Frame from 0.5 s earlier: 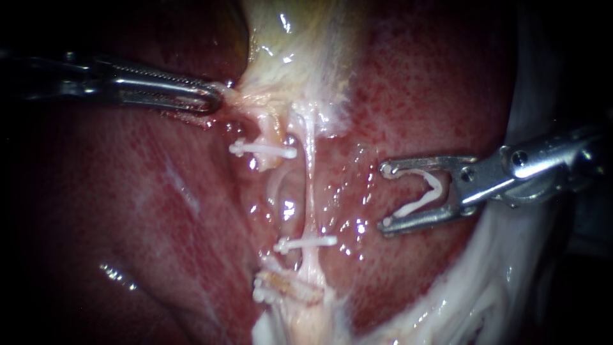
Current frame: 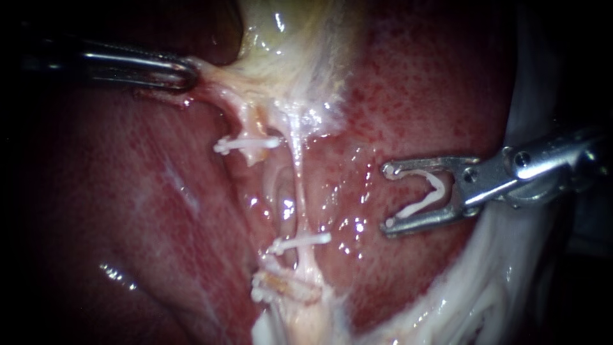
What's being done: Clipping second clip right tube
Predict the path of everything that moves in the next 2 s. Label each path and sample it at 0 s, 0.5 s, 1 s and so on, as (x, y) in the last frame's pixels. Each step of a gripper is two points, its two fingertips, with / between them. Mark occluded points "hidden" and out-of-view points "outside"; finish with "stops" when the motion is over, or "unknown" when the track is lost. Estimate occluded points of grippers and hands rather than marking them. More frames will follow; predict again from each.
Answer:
white surgical clip: (420, 195) (392, 198) (356, 210) (321, 221) (292, 230)
left gripper: (199, 67)/(193, 84) (181, 54)/(175, 72) stops
right gripper: (383, 169)/(383, 230) (355, 172)/(353, 233) (318, 189)/(320, 241) (281, 205)/(286, 250) (252, 218)/(259, 257)

